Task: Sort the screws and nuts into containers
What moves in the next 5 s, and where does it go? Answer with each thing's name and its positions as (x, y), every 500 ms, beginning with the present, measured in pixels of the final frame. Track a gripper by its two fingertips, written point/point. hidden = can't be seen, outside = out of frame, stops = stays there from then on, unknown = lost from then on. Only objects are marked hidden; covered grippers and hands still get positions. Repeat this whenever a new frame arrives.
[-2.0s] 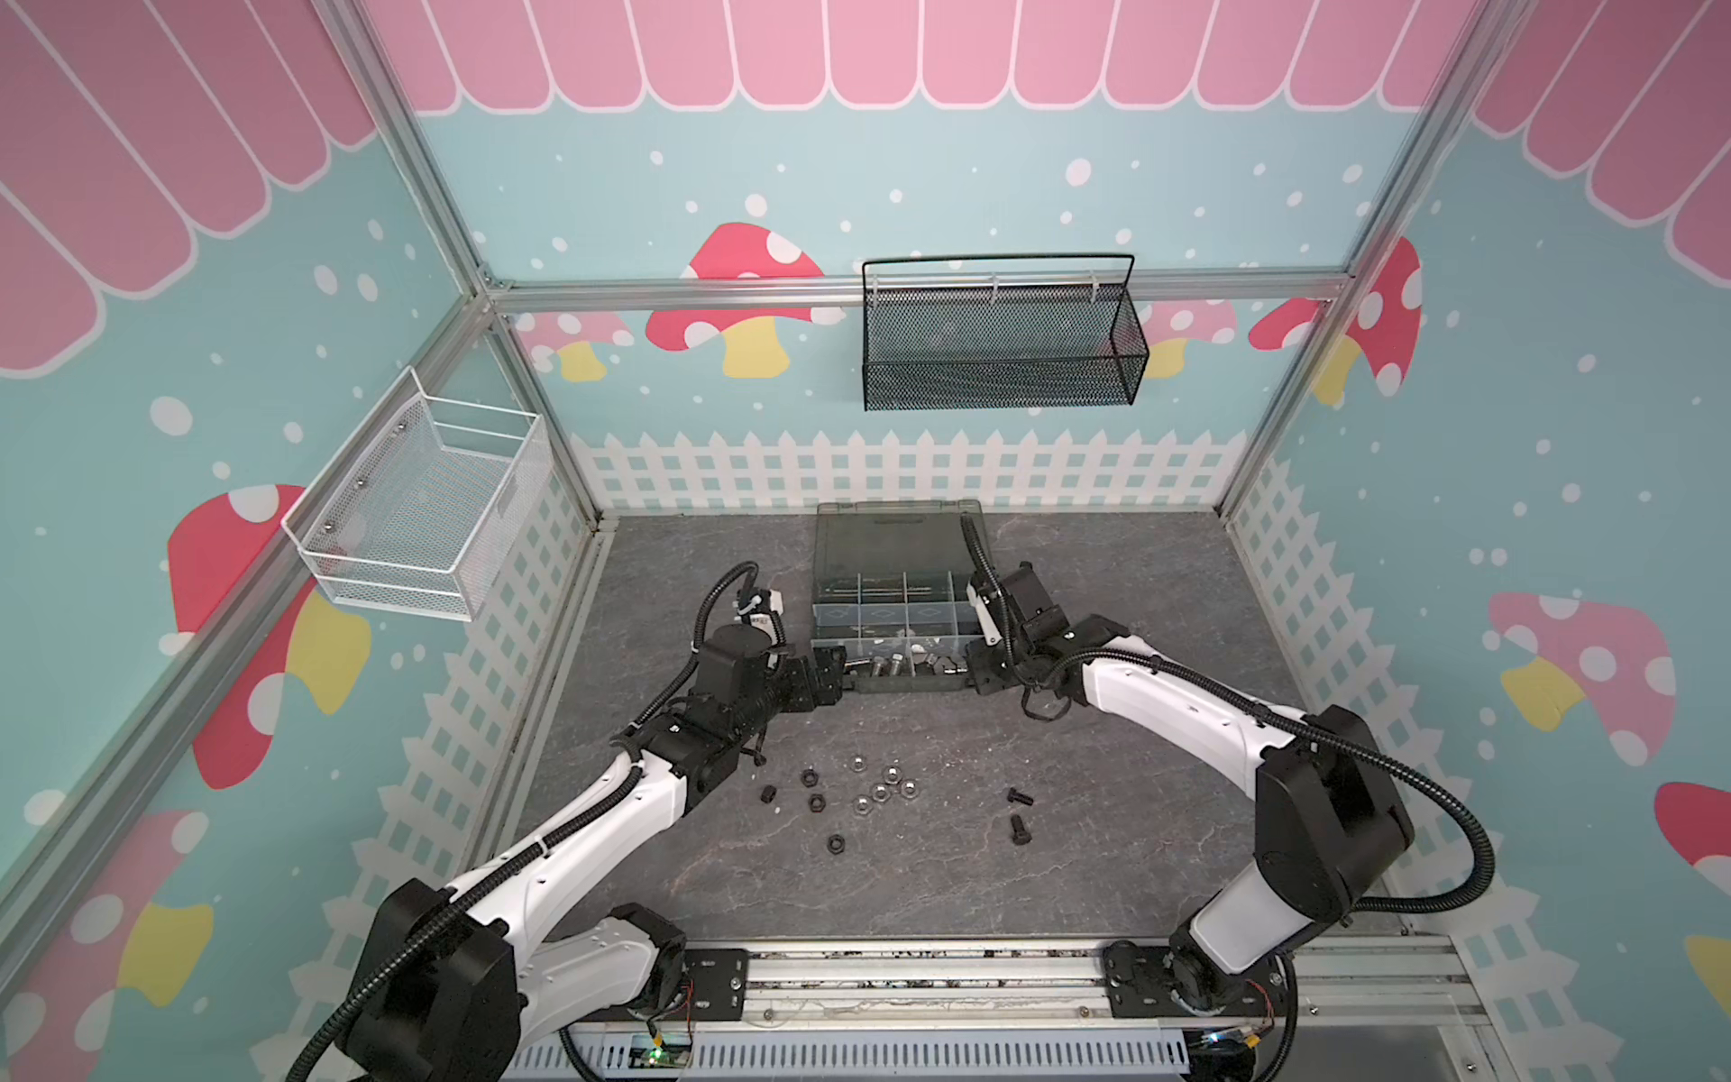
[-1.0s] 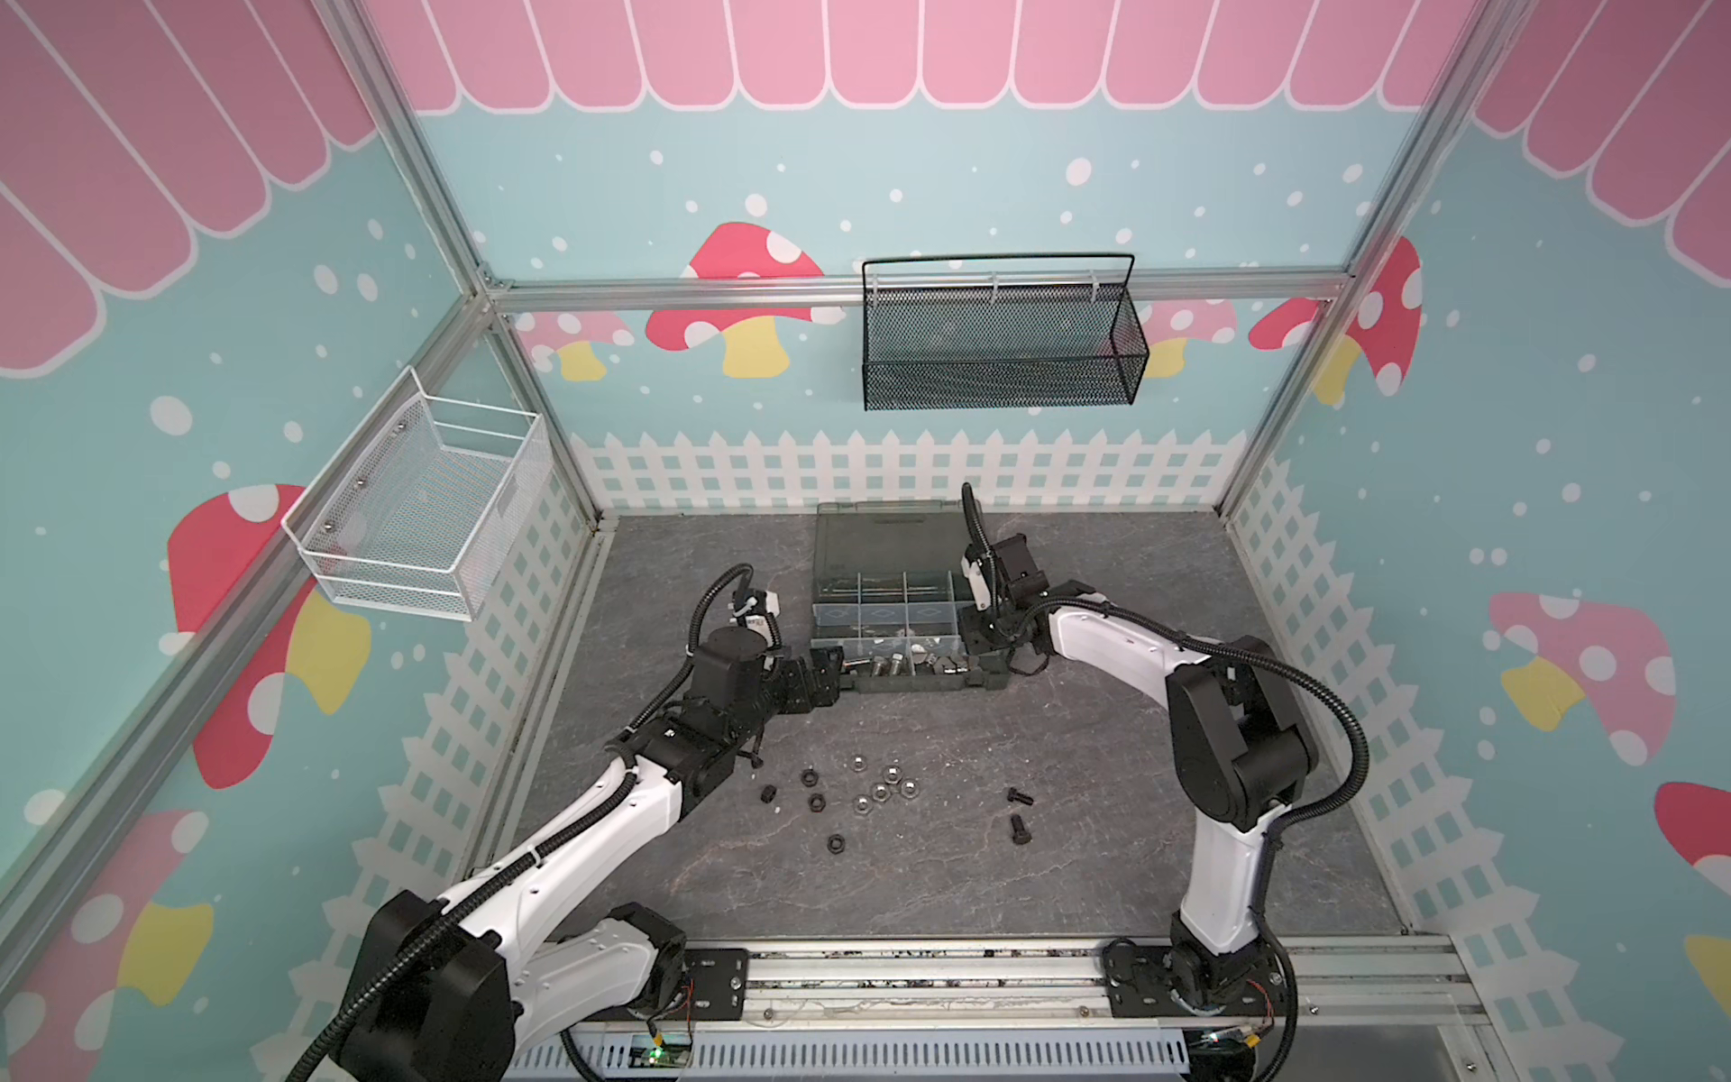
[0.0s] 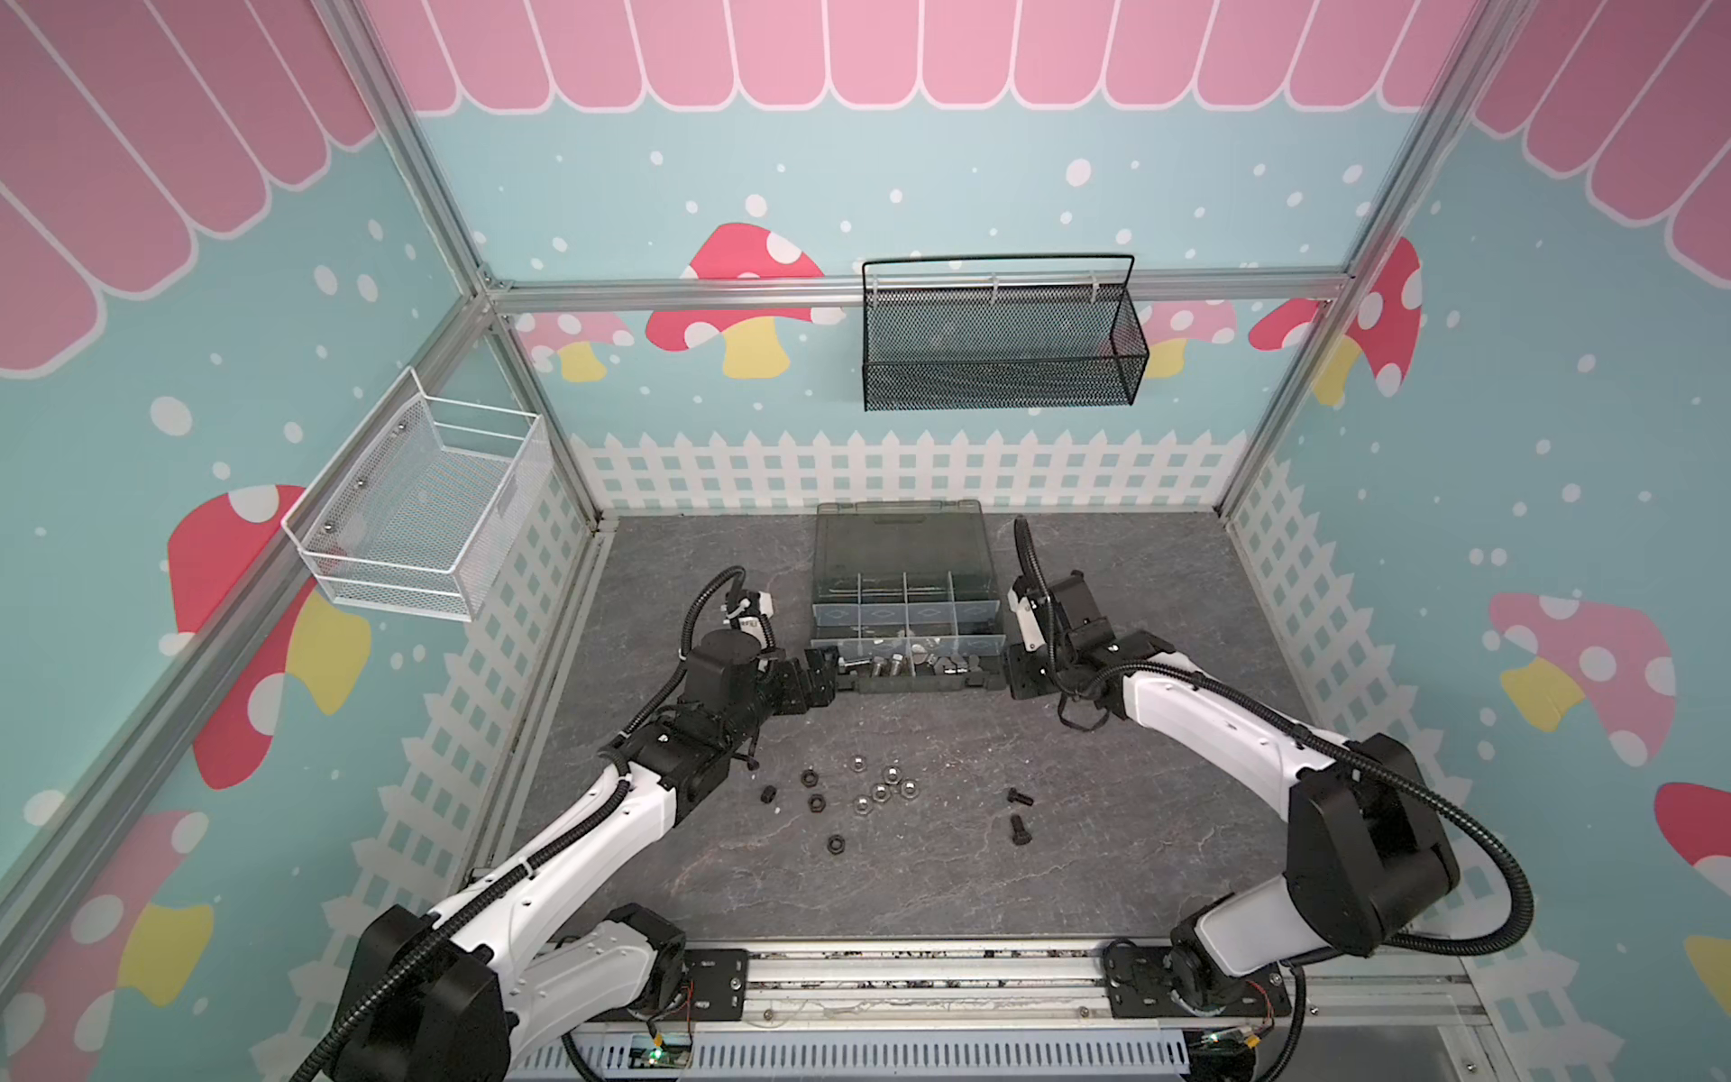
right gripper: (1006, 692)/(1017, 674) (1025, 771)/(1033, 749) (1016, 804)/(1027, 785) (1014, 806)/(1025, 788) (1013, 802)/(1021, 789) (1007, 796)/(1015, 783) (995, 783)/(1003, 770) (981, 748)/(989, 734) (978, 700)/(986, 686) (975, 652)/(983, 639) (975, 636)/(984, 621)

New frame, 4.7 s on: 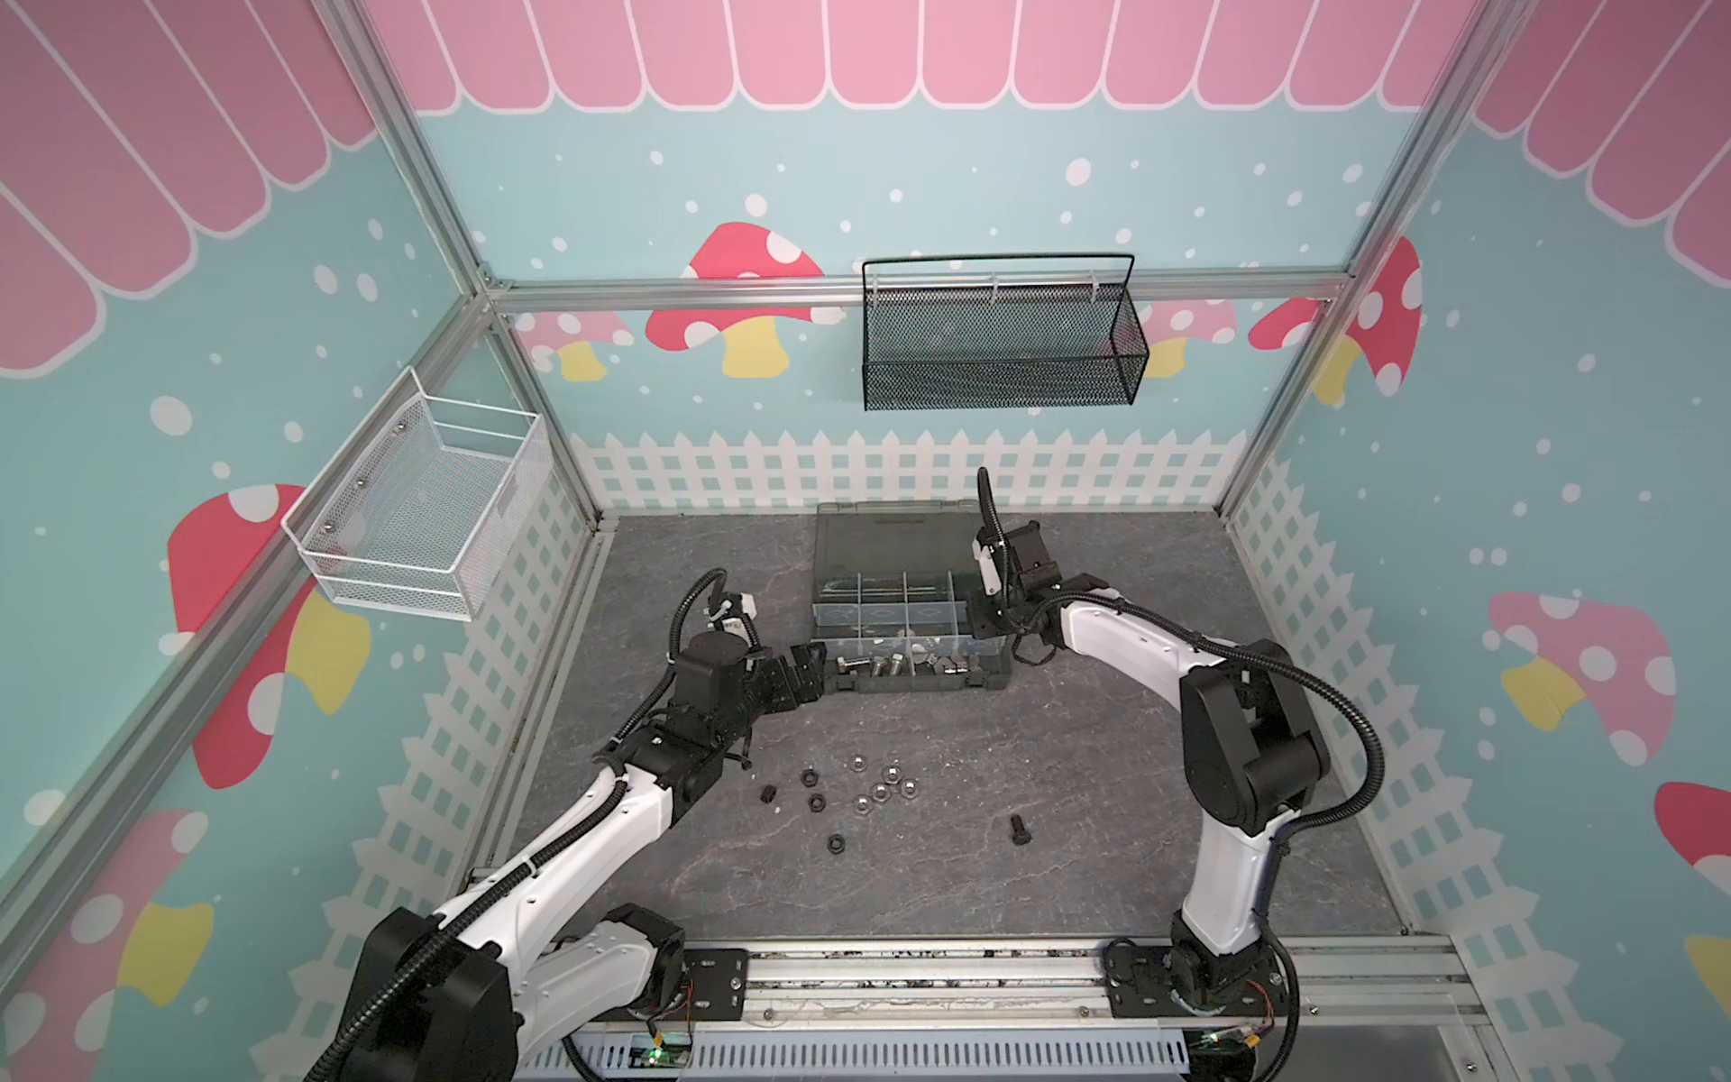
left gripper: (809, 649)/(825, 671) (803, 649)/(820, 671) (798, 649)/(814, 671) (789, 645)/(806, 667) (783, 644)/(801, 665) (780, 644)/(798, 665) stops
right gripper: (974, 633)/(982, 619) (976, 638)/(986, 622) (979, 644)/(990, 625) (1003, 758)/(1014, 740) (1012, 823)/(1023, 804) (1013, 839)/(1024, 822) (1012, 839)/(1022, 825) (1007, 827)/(1015, 813) (988, 772)/(996, 759) (981, 698)/(989, 684) (976, 656)/(984, 642)

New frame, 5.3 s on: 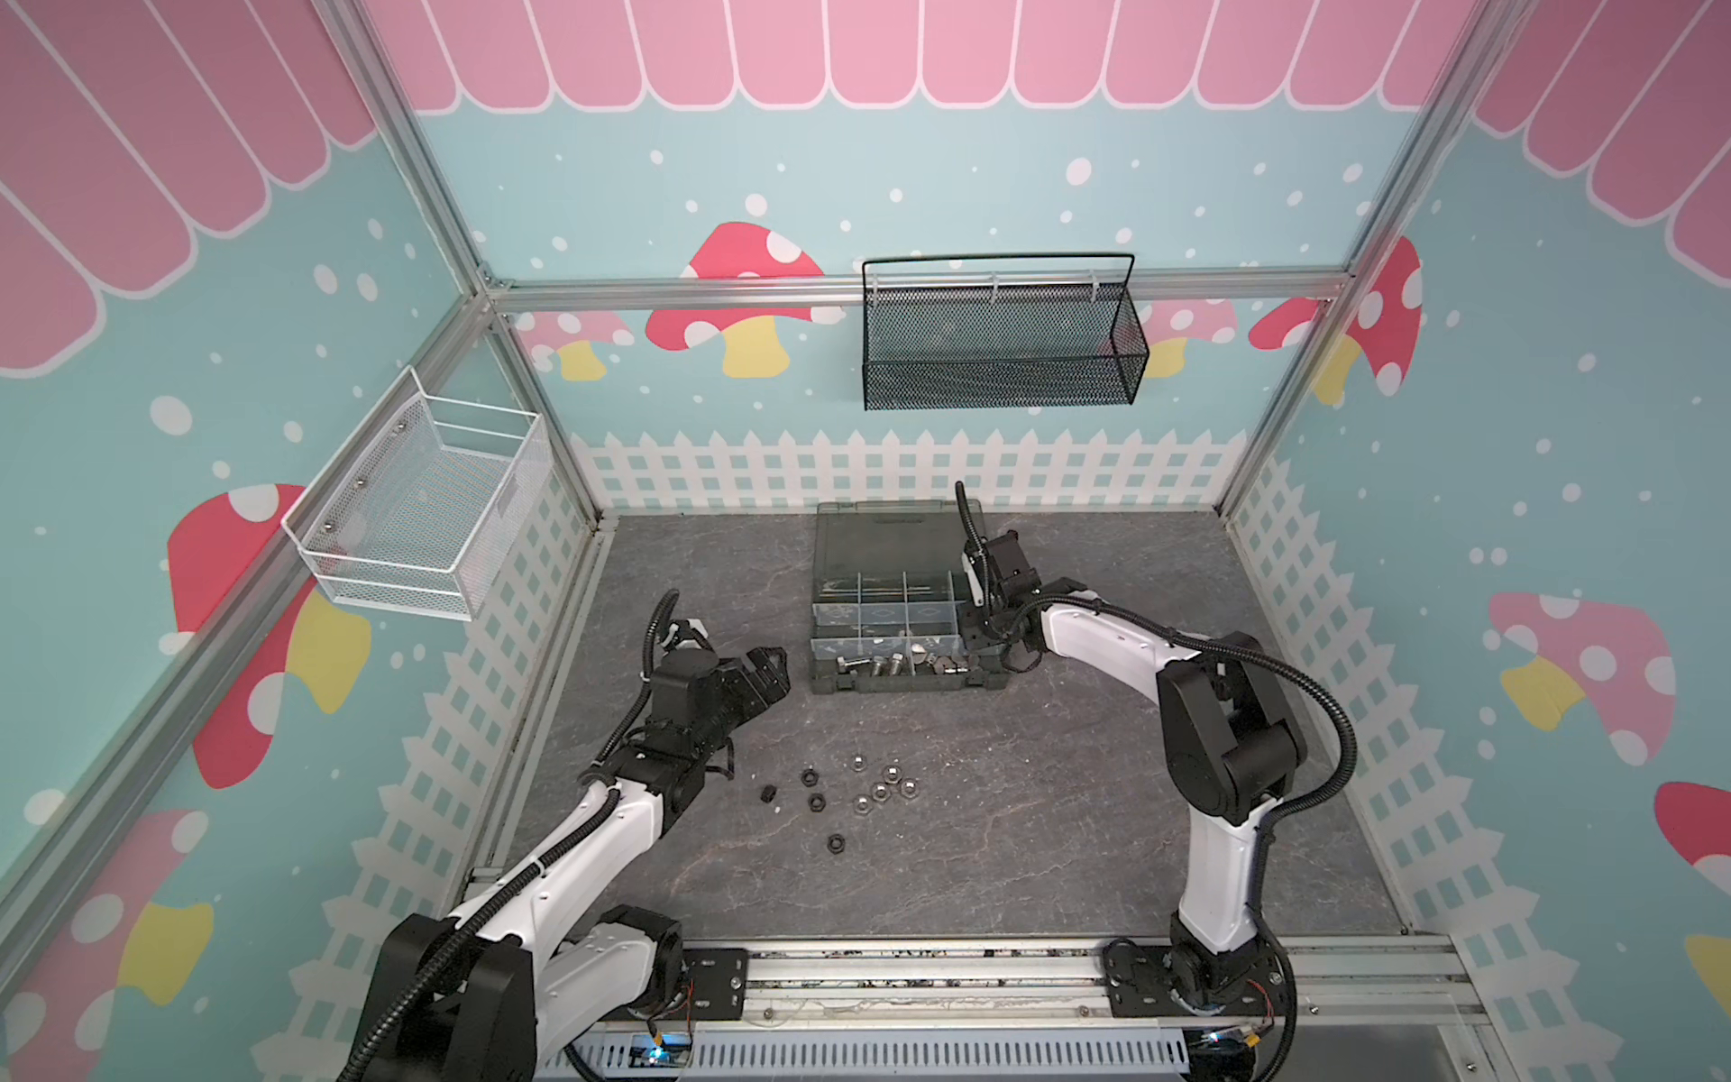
left gripper: (768, 649)/(787, 671) (768, 652)/(787, 674) (763, 665)/(779, 687) (755, 695)/(776, 720) (771, 763)/(798, 771) (757, 790)/(787, 798) (758, 790)/(784, 797) (759, 790)/(781, 796) (770, 767)/(788, 772) (793, 709)/(812, 715) (817, 648)/(836, 654)
right gripper: (971, 641)/(979, 628) (966, 636)/(974, 622) (963, 638)/(974, 619) (971, 641)/(982, 622) (1006, 671)/(1012, 646) stops

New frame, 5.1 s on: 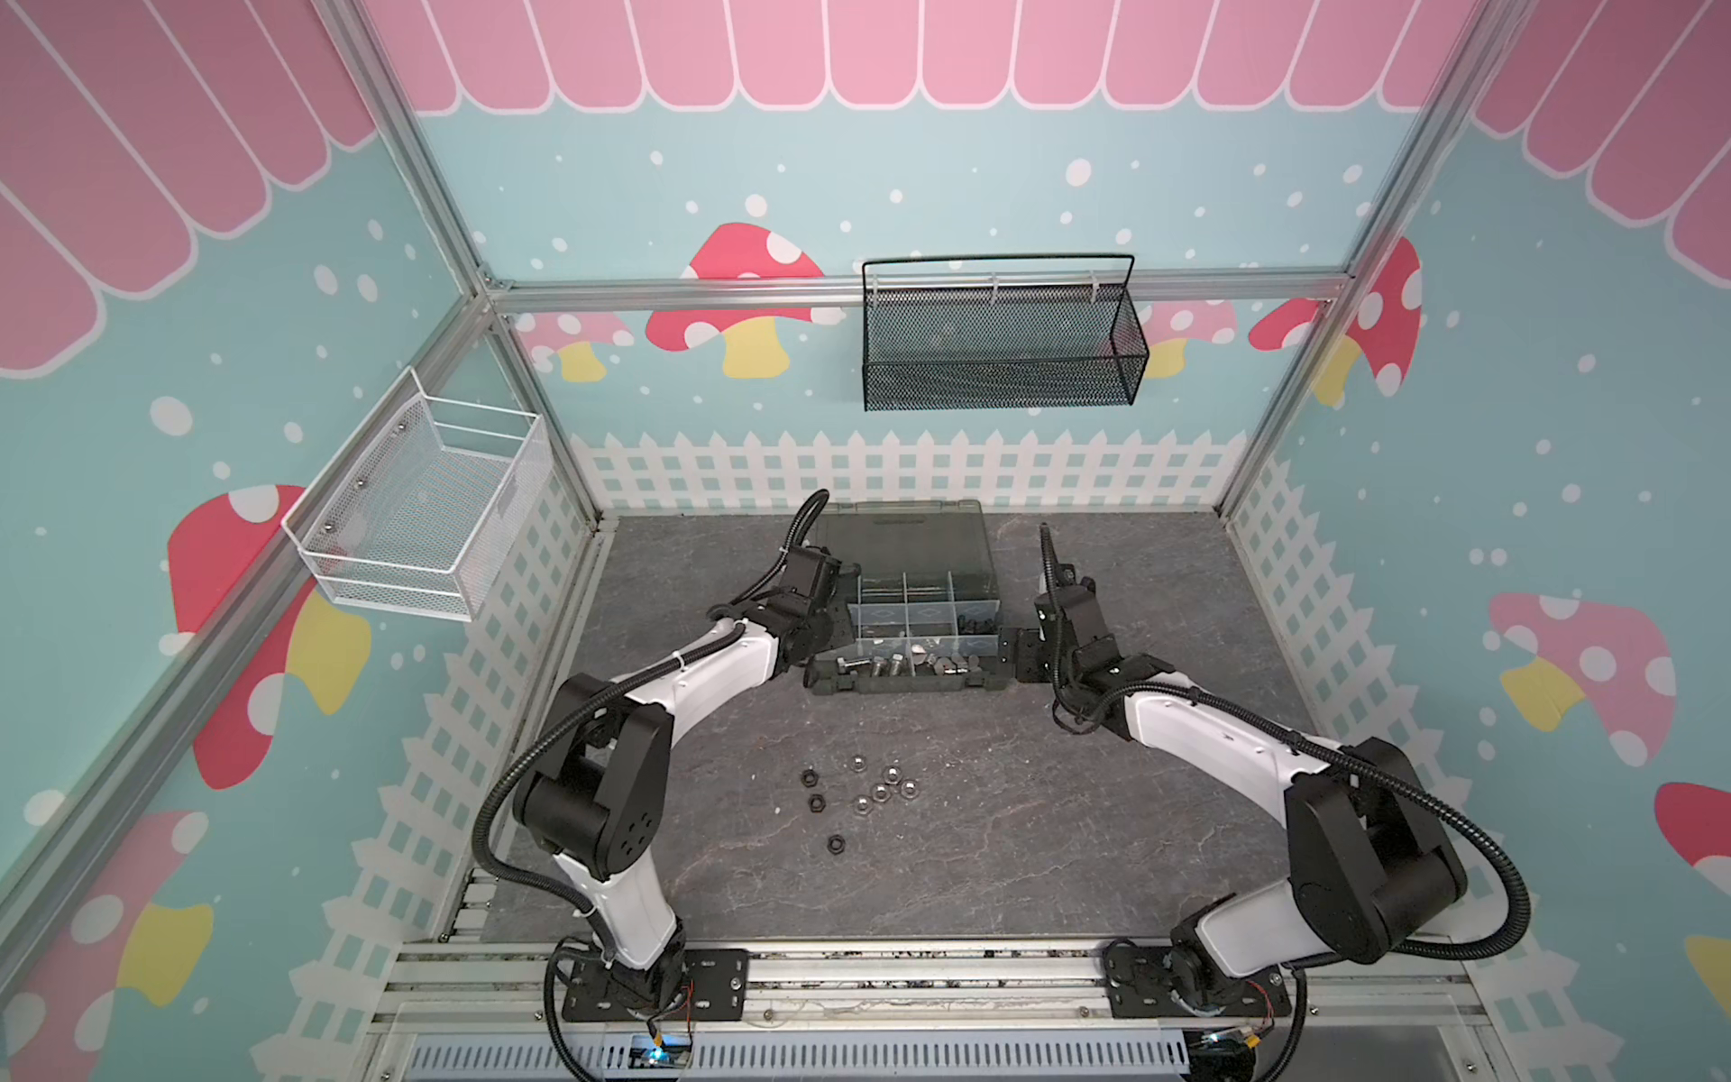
left gripper: (822, 636)/(841, 641) (819, 625)/(838, 630) (817, 625)/(841, 630) (809, 652)/(834, 657) (804, 688)/(828, 693) (805, 750)/(830, 755) (802, 774)/(829, 780) (798, 776)/(824, 784) (799, 776)/(821, 783) (801, 776)/(819, 782) (804, 755)/(823, 760)

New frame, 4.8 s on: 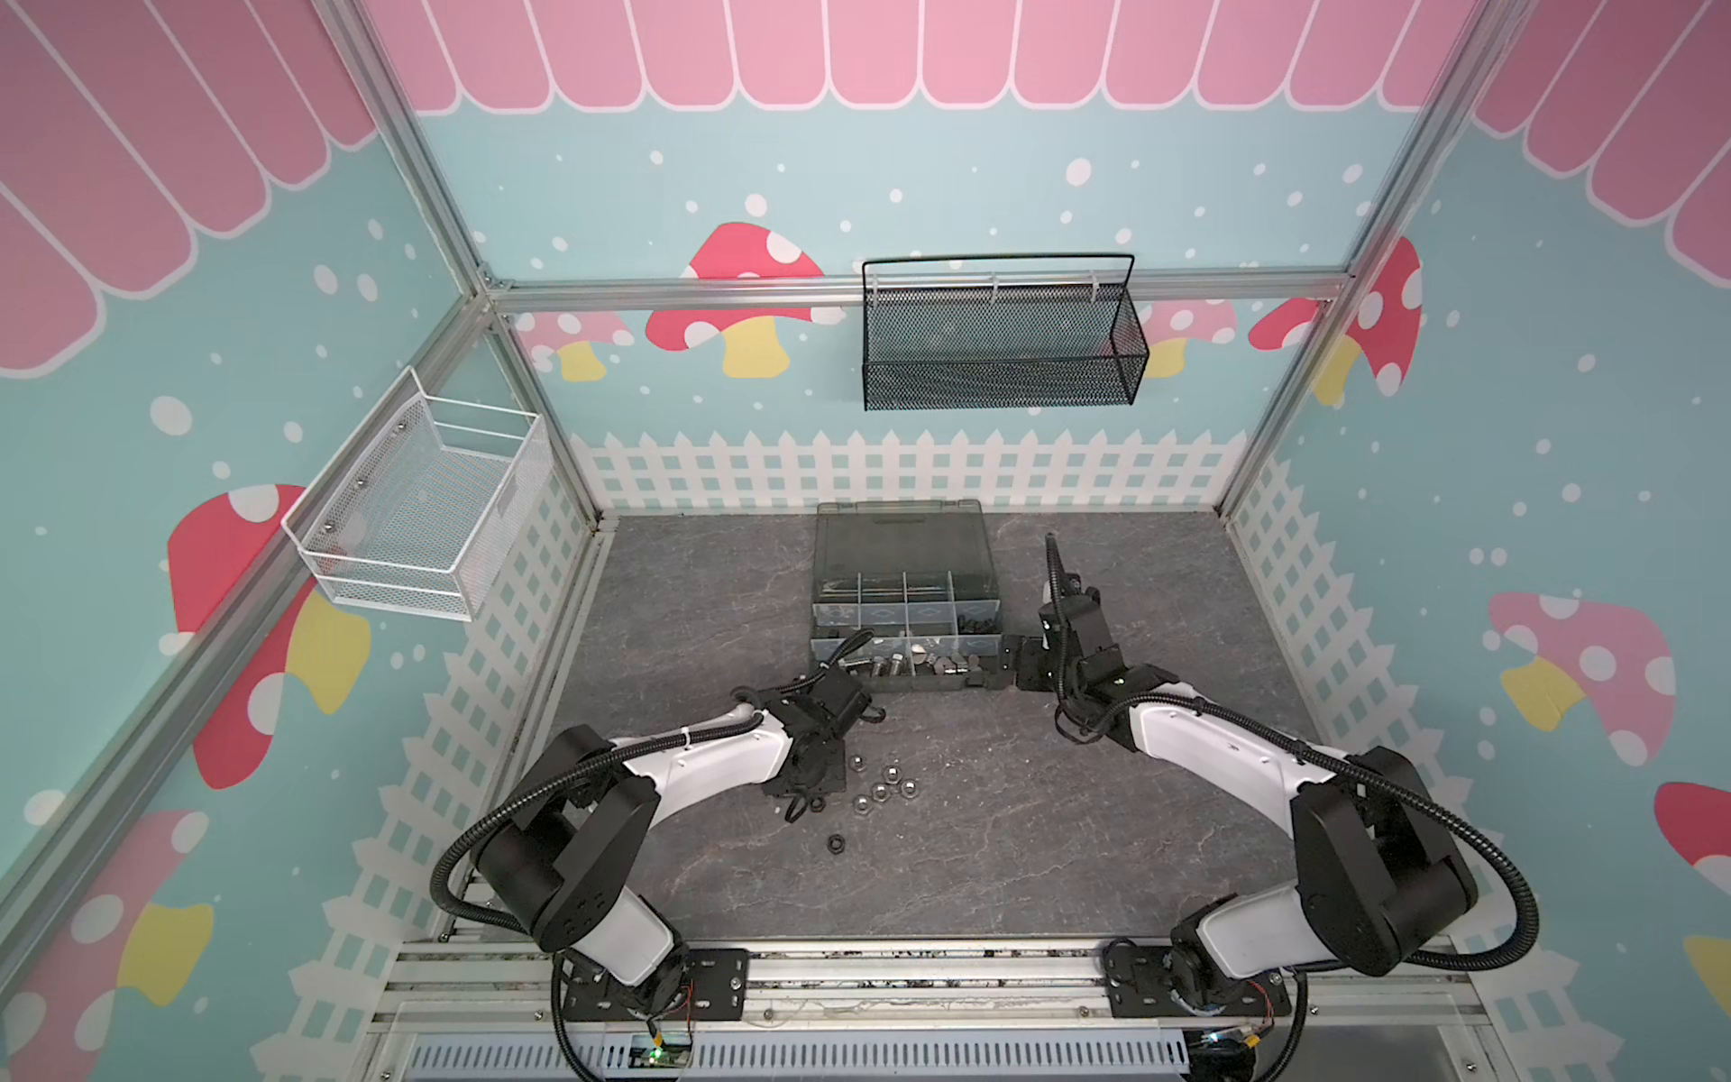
left gripper: (801, 776)/(819, 782) (809, 723)/(828, 729) (818, 670)/(837, 675) (824, 627)/(844, 632) (822, 624)/(844, 630) (819, 633)/(843, 638) (817, 684)/(841, 690) (817, 771)/(844, 776) (817, 806)/(844, 809) (809, 803)/(832, 808) (809, 803)/(828, 806)

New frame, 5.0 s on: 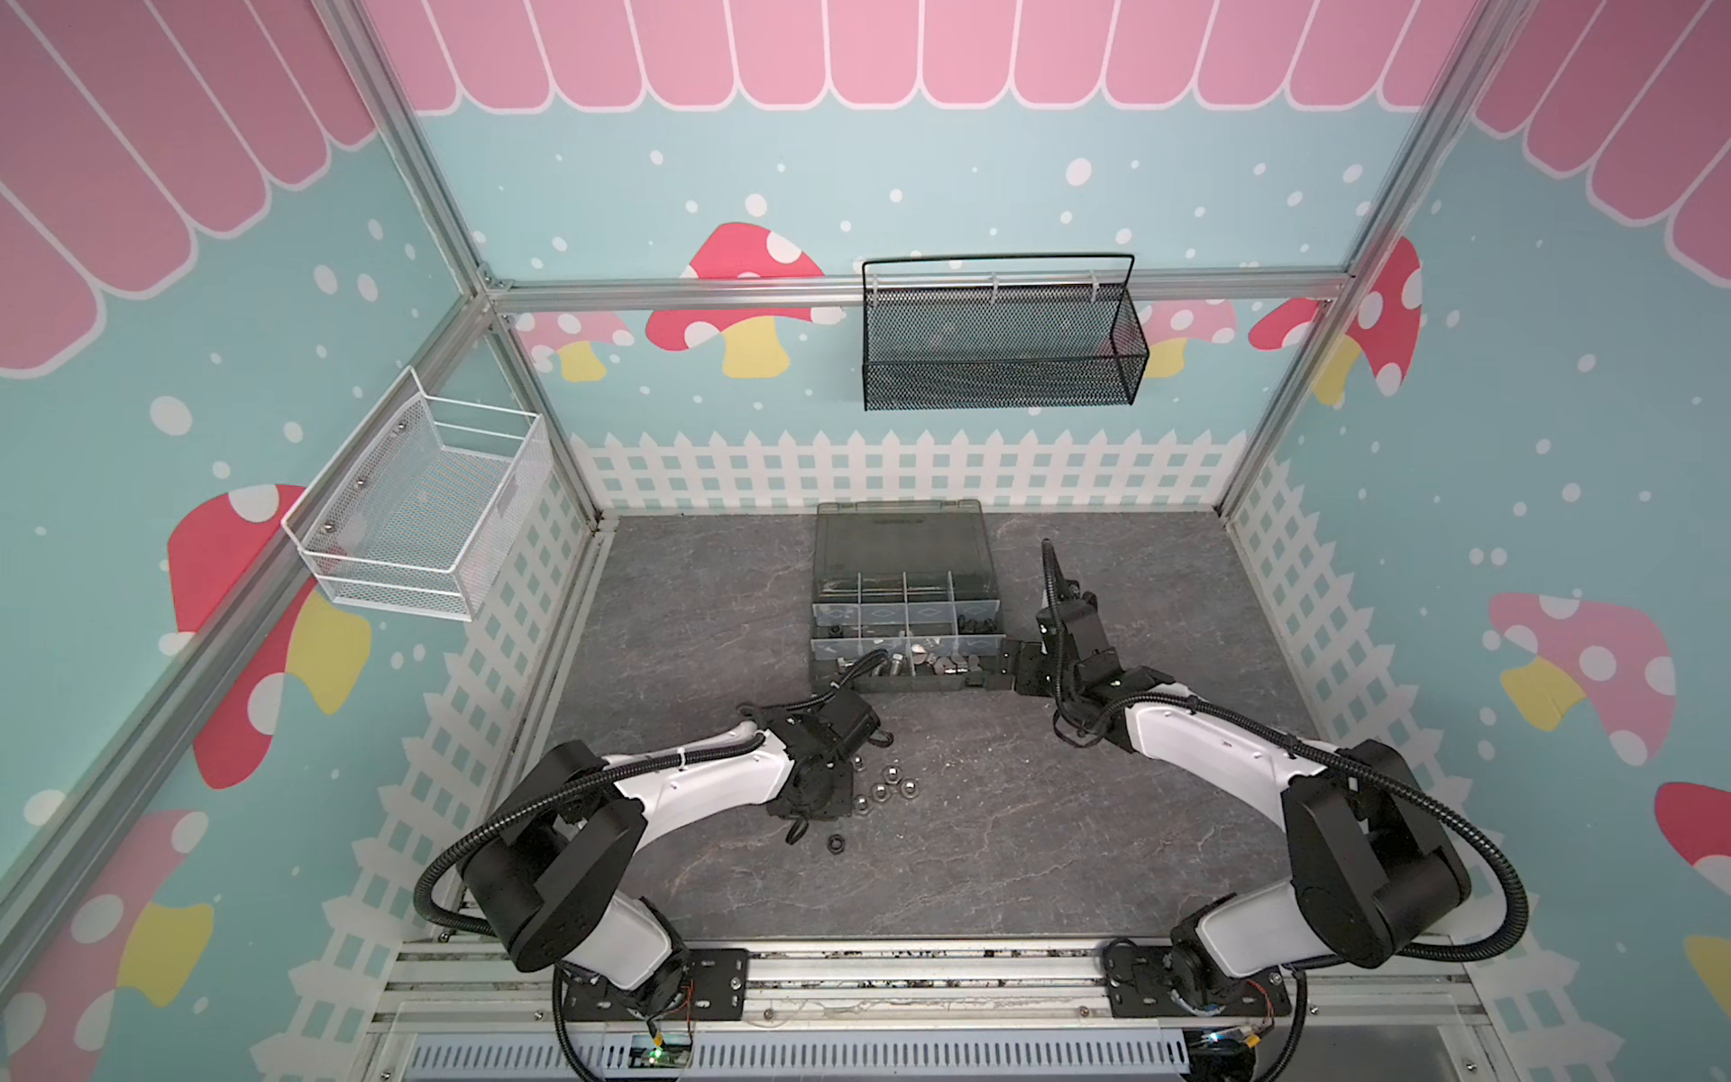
left gripper: (809, 803)/(828, 806) (809, 801)/(828, 803) (822, 706)/(841, 709) (829, 646)/(848, 649) (826, 627)/(845, 630) (821, 621)/(844, 626) (816, 624)/(841, 630) (817, 668)/(840, 678) (825, 726)/(848, 738) (833, 777)/(860, 788) (842, 828)/(871, 837)

